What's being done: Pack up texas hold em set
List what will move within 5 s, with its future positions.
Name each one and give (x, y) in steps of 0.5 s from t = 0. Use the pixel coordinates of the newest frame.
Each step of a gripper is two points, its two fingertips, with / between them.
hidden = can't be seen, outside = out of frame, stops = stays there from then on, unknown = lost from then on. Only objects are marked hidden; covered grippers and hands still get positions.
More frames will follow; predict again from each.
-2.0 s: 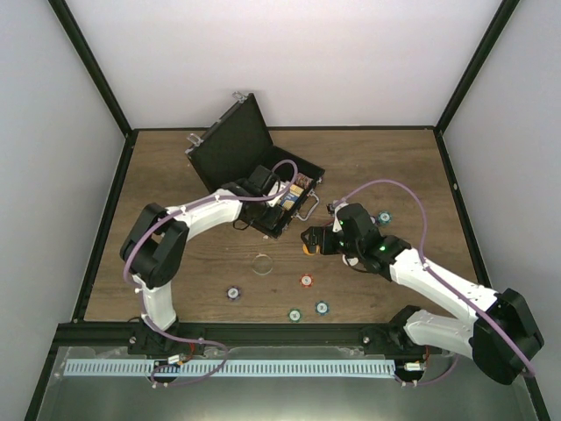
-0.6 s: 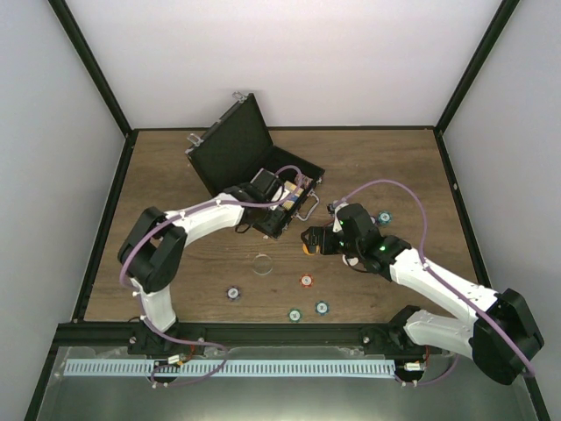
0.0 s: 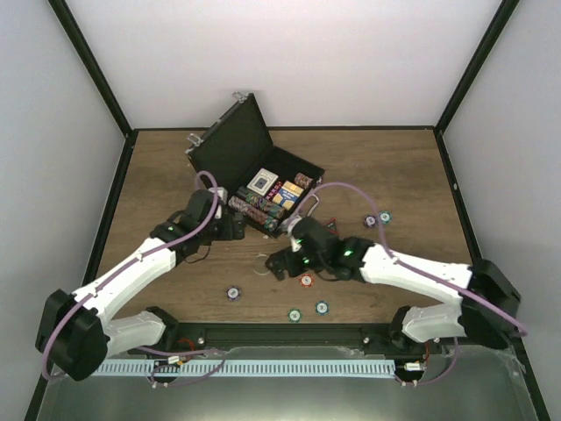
purple poker chip: (233, 293) hidden hidden hidden hidden (266, 261) (275, 258) (276, 257) (276, 257) (277, 257) hidden
robot's left gripper: (217, 221)/(246, 221) (197, 229)/(226, 223) (191, 232)/(221, 224) (191, 234)/(220, 226) (206, 233)/(231, 227) (249, 249)/(263, 246) (275, 259)/(284, 257) (279, 259)/(287, 257) (280, 258)/(283, 258) (277, 239)/(281, 239) (277, 173)/(283, 175)
robot's right gripper: (267, 264)/(294, 251) (230, 296)/(250, 277) (225, 304)/(240, 286) (227, 303)/(235, 291) (236, 292)/(245, 280) (263, 267)/(273, 256) (266, 262)/(276, 250) (268, 262)/(278, 250) (269, 263)/(278, 251) (268, 263)/(293, 239) (300, 225)/(331, 214)

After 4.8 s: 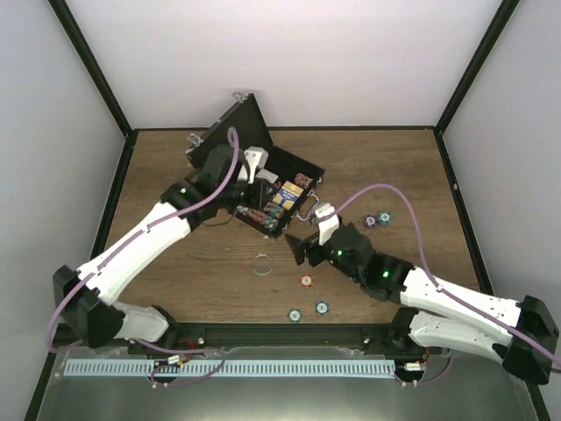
robot's left gripper: (270, 188)/(276, 189) (280, 169)/(286, 172) (289, 163)/(294, 166) (288, 171)/(293, 174) (290, 172)/(295, 174) (288, 172)/(297, 176) (289, 173)/(299, 177) (293, 169)/(304, 174) (294, 169)/(307, 175) (248, 143)/(276, 147) (181, 166)/(212, 164)
robot's right gripper: (286, 235)/(316, 218) (311, 231)/(341, 225) (314, 230)/(343, 227) (313, 231)/(342, 229) (313, 233)/(341, 231) (312, 233)/(341, 231) (313, 232)/(341, 231) (313, 232)/(342, 230) (316, 232)/(345, 231) (359, 206)/(389, 216) (367, 208)/(391, 218)

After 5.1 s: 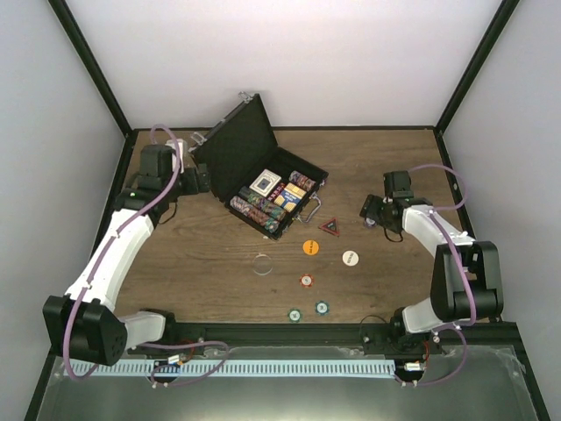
purple poker chip: (370, 221) hidden hidden hidden hidden hidden (304, 223) (304, 224) (303, 226) (302, 227) hidden
robot's left gripper: (178, 172)/(209, 171) (178, 180)/(209, 179) (176, 180)/(207, 178) (176, 180)/(206, 178) (183, 184)/(212, 182) (259, 201)/(279, 198) (285, 221)/(299, 216) (297, 221)/(306, 219) (304, 222)/(307, 222) (302, 221)/(305, 221) (294, 163)/(299, 164)
robot's right gripper: (364, 209)/(387, 220) (357, 216)/(378, 227) (357, 218)/(374, 228) (361, 216)/(375, 224) (339, 221)/(352, 225) (312, 228)/(324, 226) (297, 229)/(307, 223) (295, 229)/(304, 222) (296, 233)/(305, 226) (293, 234)/(312, 221) (316, 217)/(344, 212)

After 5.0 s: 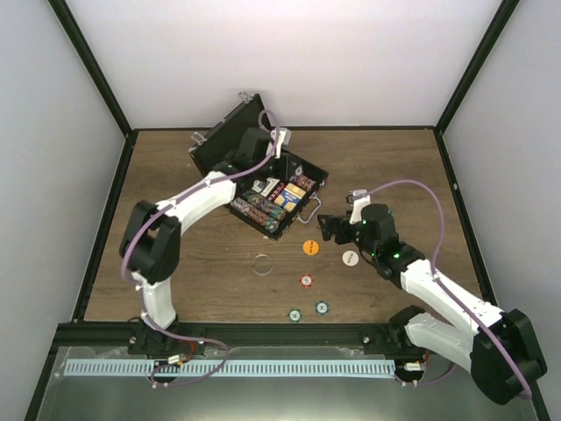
robot's left gripper: (294, 161)/(298, 162) (287, 155)/(292, 156) (286, 162)/(290, 164) (289, 166)/(293, 167) (291, 167)/(297, 169) (287, 166)/(301, 172) (253, 151)/(281, 159) (202, 192)/(233, 192) (198, 197)/(229, 196) stops
robot's right gripper: (318, 216)/(347, 212) (332, 219)/(361, 221) (331, 222)/(359, 224) (330, 224)/(357, 225) (329, 224)/(357, 226) (328, 225)/(356, 226) (330, 222)/(359, 226) (365, 216)/(395, 229) (367, 213)/(395, 223) stops

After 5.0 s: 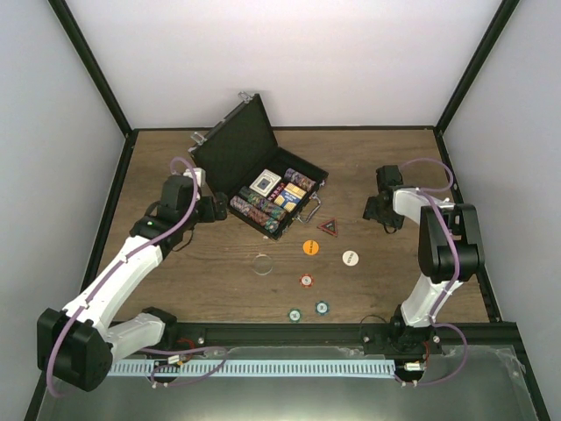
robot's left gripper: (196, 198)/(227, 198) (196, 198)/(226, 198) (196, 198)/(226, 198) (211, 202)/(239, 201) (258, 214)/(279, 212) (279, 224)/(294, 218) (292, 229)/(303, 223) (300, 229)/(306, 225) (301, 229)/(306, 226) (287, 185)/(295, 185) (279, 161)/(287, 166)
robot's right gripper: (371, 215)/(392, 221) (375, 217)/(391, 222) (375, 217)/(388, 221) (351, 223)/(364, 225) (326, 228)/(338, 226) (299, 231)/(310, 225) (292, 236)/(302, 228) (293, 238)/(303, 230) (293, 238)/(304, 230) (301, 216)/(330, 204) (328, 213)/(357, 211)

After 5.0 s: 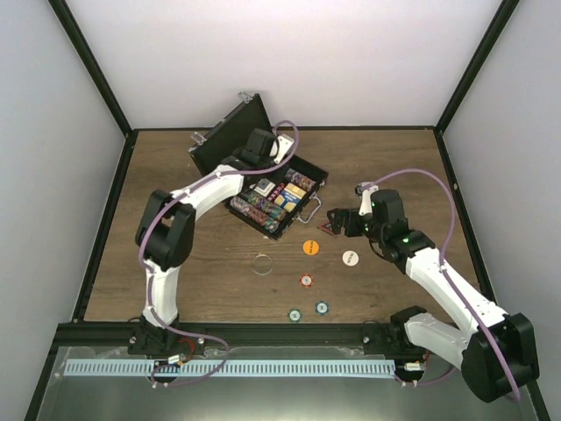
robot's left gripper: (279, 161)/(287, 166) (278, 153)/(284, 159) (280, 161)/(286, 167) (281, 161)/(287, 167) (274, 157)/(286, 166) (262, 145)/(281, 154) (203, 170)/(231, 172) (169, 195)/(202, 195) stops
robot's right gripper: (328, 213)/(357, 211) (323, 215)/(350, 214) (321, 216)/(347, 215) (320, 217)/(346, 216) (319, 218)/(344, 216) (317, 218)/(342, 217) (334, 232)/(363, 237) (337, 252)/(365, 259) (338, 255)/(361, 261) (341, 256)/(359, 260) (333, 256)/(349, 259)

